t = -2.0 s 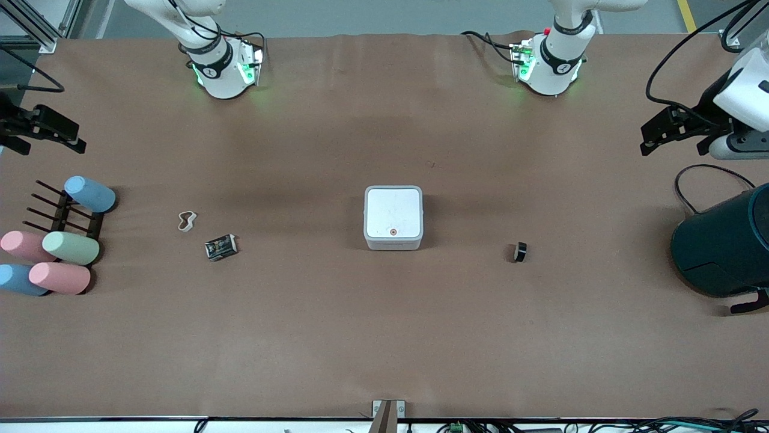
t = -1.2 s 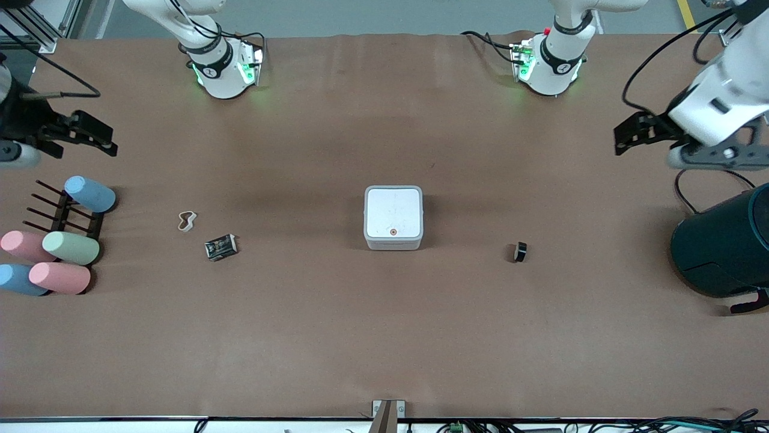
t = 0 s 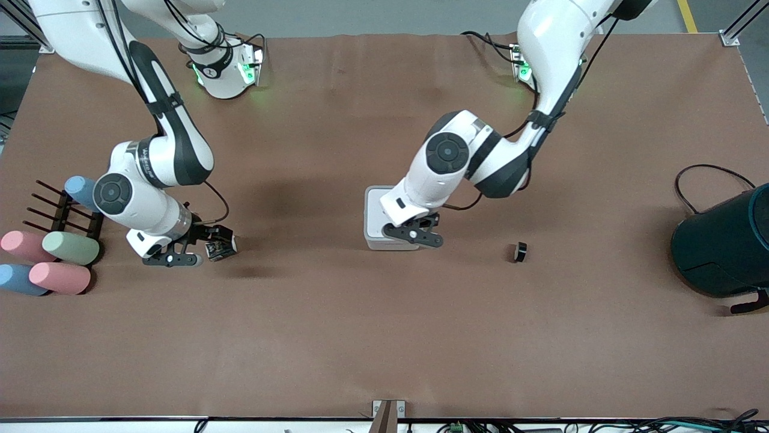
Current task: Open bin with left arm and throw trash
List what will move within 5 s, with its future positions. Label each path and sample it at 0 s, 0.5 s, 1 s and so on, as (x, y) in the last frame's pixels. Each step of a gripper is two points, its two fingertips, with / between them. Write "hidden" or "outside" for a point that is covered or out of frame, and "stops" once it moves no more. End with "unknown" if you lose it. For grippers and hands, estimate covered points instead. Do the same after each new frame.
black printed packet: (221, 248) (221, 248) (221, 248) (221, 248) (221, 248) (221, 248) (223, 245) (287, 232) (336, 222) (375, 214) (388, 214)
small black piece: (520, 251) (520, 251) (520, 251) (520, 251) hidden hidden (520, 251) (514, 250) (499, 248) (482, 247) (459, 240)
robot's left gripper: (404, 225)/(404, 225) (389, 234)/(390, 234) (404, 233)/(405, 233) (469, 247)/(475, 248) (491, 255)/(519, 266) (494, 253)/(525, 266) (508, 254)/(537, 265) (514, 257)/(524, 261) (508, 258)/(515, 261) (489, 260)/(496, 263) (450, 246)/(457, 248)
robot's right gripper: (195, 241)/(228, 241) (198, 248)/(229, 249) (205, 250)/(234, 255) (207, 248)/(235, 254) (209, 245)/(237, 251) (215, 246)/(234, 249) (216, 242)/(227, 245) (266, 238)/(277, 245) (360, 212)/(370, 219) (380, 206)/(390, 213) (372, 210)/(388, 222)

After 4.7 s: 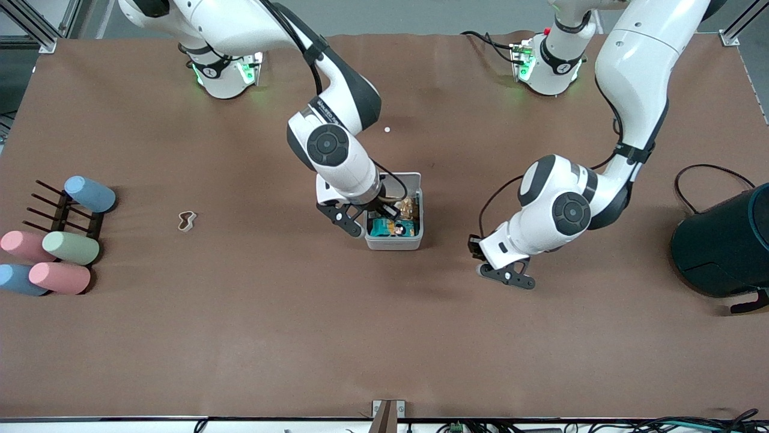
small black piece: (476, 247) (450, 236) (426, 227) (416, 225) (409, 228) stops
white looped band: (186, 221) (186, 221) (186, 221) hidden (186, 221) (186, 221) (186, 221) (186, 221) (210, 220) (297, 207) (369, 207)
robot's left gripper: (473, 255)/(480, 257) (434, 240)/(441, 241) (416, 233)/(422, 233) (405, 232)/(412, 232) (404, 235)/(427, 235) (458, 244)/(490, 246) (547, 233)/(588, 238) (638, 183)/(692, 185) (638, 156)/(690, 156) stops
robot's right gripper: (379, 208)/(390, 215) (366, 210)/(388, 226) (336, 200)/(362, 223) (218, 214)/(248, 234) (160, 226)/(191, 233) (167, 223)/(197, 224) (169, 220)/(195, 220) (182, 220)/(188, 220) (200, 222)/(203, 223) (287, 211)/(290, 213) (367, 208)/(370, 211)

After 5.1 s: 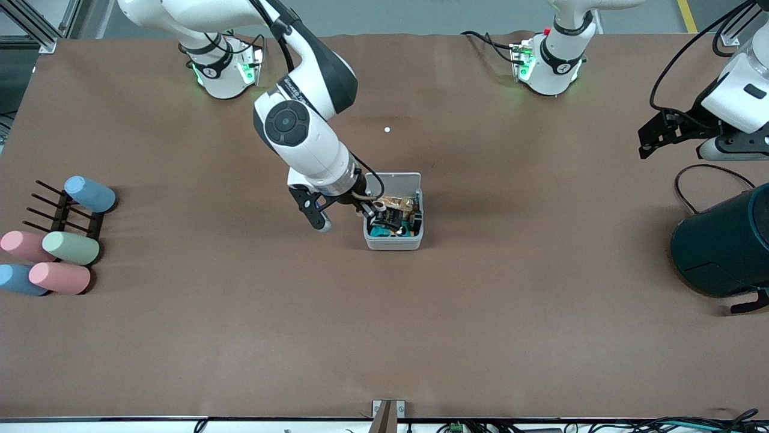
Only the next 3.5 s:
robot's left gripper: (643, 155)/(695, 155) (643, 155)/(695, 155) (643, 156)/(695, 155) (642, 156)/(695, 156) (647, 166)/(697, 165) (654, 172)/(703, 171) stops
robot's right gripper: (370, 208)/(372, 211) (386, 194)/(388, 198) (377, 194)/(386, 212) (364, 191)/(376, 213) (251, 179)/(273, 199) (83, 178)/(119, 184) (41, 154)/(90, 149) (31, 142)/(83, 138)

